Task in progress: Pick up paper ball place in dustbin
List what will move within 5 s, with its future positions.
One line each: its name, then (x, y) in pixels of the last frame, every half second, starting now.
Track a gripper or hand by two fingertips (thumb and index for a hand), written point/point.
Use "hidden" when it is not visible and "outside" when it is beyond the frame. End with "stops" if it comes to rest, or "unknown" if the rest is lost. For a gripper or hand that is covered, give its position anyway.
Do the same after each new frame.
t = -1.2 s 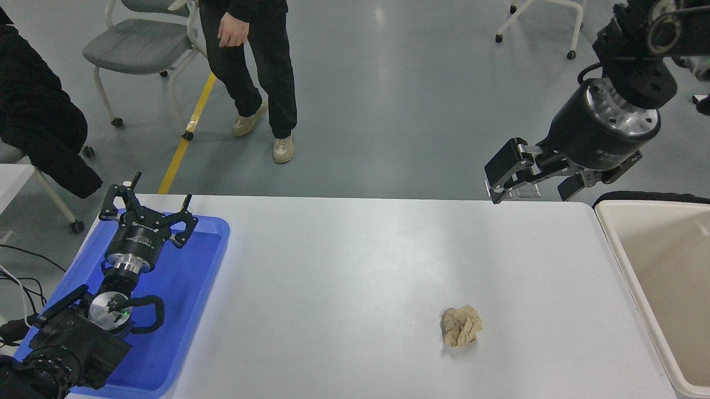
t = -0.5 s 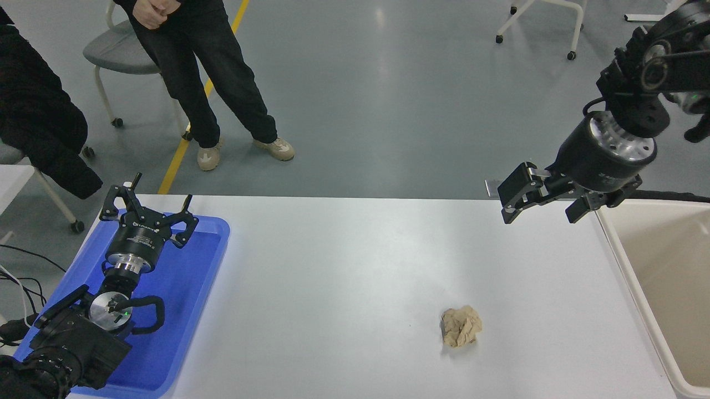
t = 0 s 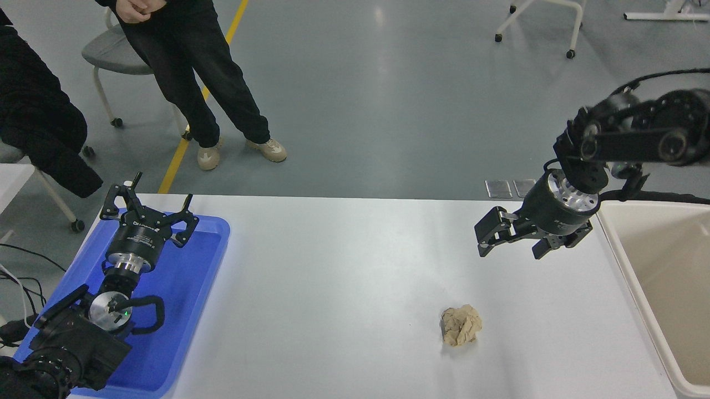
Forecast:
crumpled brown paper ball: (461, 326) (461, 326) (463, 327) (472, 319) (500, 283) (552, 230) (620, 201) (694, 204) hidden (692, 271) (676, 291)
human hand on the left: (142, 8)/(148, 18) (143, 6)/(151, 16) (144, 4)/(152, 14) (143, 4)/(150, 14) (141, 4)/(149, 14) (137, 5)/(145, 15) (138, 6)/(145, 16) (149, 7)/(156, 17) (154, 8)/(162, 18) stops
robot's right gripper: (483, 255)/(533, 257) (456, 309)/(500, 309) (450, 327)/(481, 327) (465, 322)/(465, 322) (500, 270)/(500, 270) (560, 202)/(560, 202) (619, 185)/(619, 185) (702, 191)/(702, 191) outside (700, 270)/(700, 270) (669, 269)/outside

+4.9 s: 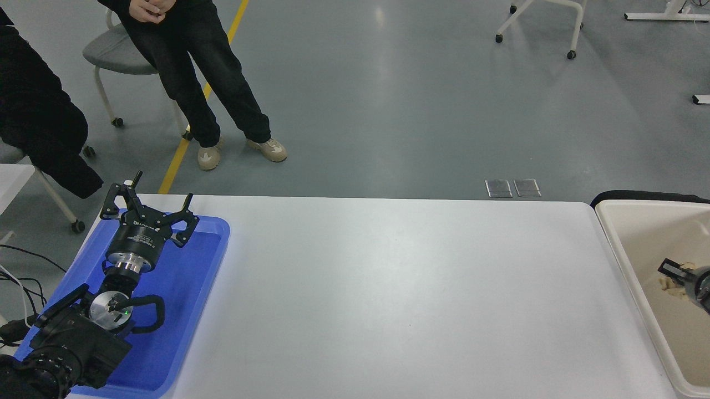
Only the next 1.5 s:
crumpled brown paper ball: (678, 280) (672, 311) hidden hidden
human hand on the left: (155, 8)/(163, 18) (168, 7)/(173, 17) (172, 7)/(177, 16) (162, 7)/(167, 16)
human hand on the right: (159, 3)/(154, 12) (169, 2)/(166, 10) (174, 2)/(171, 9) (167, 2)/(164, 10)
robot's right gripper: (669, 268)/outside (671, 265)/outside (595, 187)/(599, 227) (493, 145)/(466, 184)

